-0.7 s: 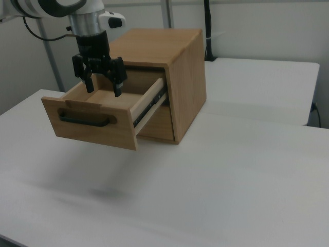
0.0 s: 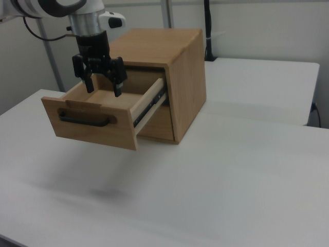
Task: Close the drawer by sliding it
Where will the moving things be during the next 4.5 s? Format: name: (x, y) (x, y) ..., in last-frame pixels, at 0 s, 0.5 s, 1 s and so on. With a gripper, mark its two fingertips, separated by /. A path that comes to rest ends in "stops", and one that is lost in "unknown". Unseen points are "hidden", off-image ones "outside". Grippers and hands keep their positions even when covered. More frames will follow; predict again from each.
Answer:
wooden drawer with black handle: (106, 108) (106, 108) (106, 108) (107, 107) (108, 107) (115, 100) (123, 91) (130, 84) stops
gripper: (118, 96)/(93, 92) (118, 96)/(93, 93) (106, 101)/(85, 98) (72, 124)/(66, 123) (73, 129)/(72, 129) (87, 113)/(87, 113) (109, 98)/(109, 98) (123, 89)/(123, 89) (123, 89)/(123, 89) (103, 95)/(99, 94)

